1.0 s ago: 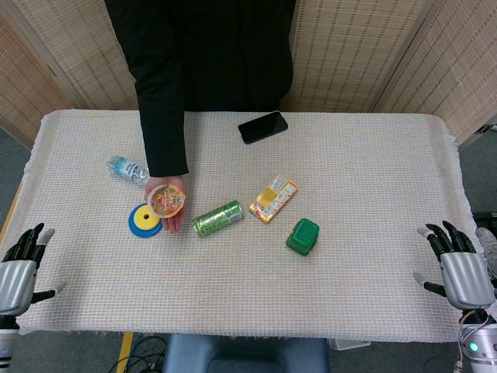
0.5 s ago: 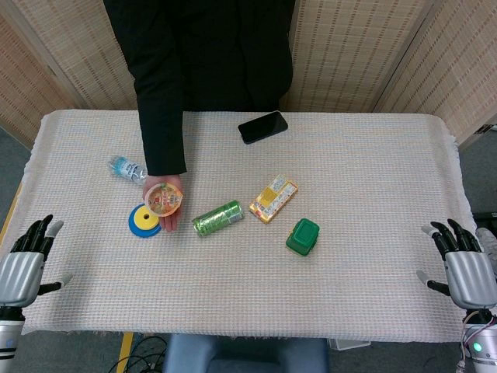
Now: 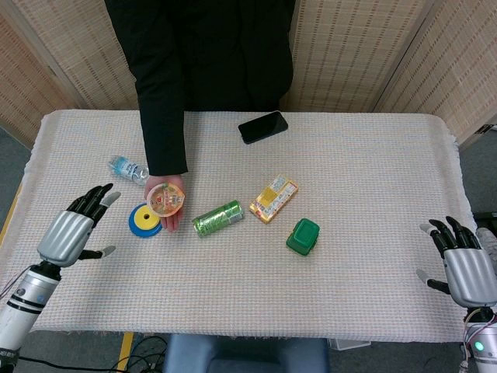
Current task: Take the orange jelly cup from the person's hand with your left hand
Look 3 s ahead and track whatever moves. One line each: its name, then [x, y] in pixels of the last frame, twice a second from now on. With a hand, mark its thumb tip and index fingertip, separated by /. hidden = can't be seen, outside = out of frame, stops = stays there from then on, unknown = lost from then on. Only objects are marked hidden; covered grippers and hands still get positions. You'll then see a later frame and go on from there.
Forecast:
orange jelly cup: [165, 200] [165, 200] [166, 200] [164, 200] [163, 206] [149, 239] [146, 256]
left robot hand: [115, 247]/[120, 193] [156, 231]/[174, 180] [161, 227]/[179, 183] [165, 220]/[177, 182] [166, 223]/[176, 186] [149, 257]/[165, 222] [144, 274]/[163, 240]
right robot hand: [417, 270]/[420, 225] [419, 274]/[423, 228] [424, 276]/[429, 230] [426, 277]/[432, 232] [424, 276]/[430, 231] [419, 274]/[423, 230] [419, 273]/[424, 230]
person's hand: [145, 199]/[165, 228] [146, 200]/[164, 229] [146, 200]/[163, 229] [146, 199]/[162, 228] [148, 200]/[165, 228] [154, 203]/[168, 227] [157, 204]/[171, 226]

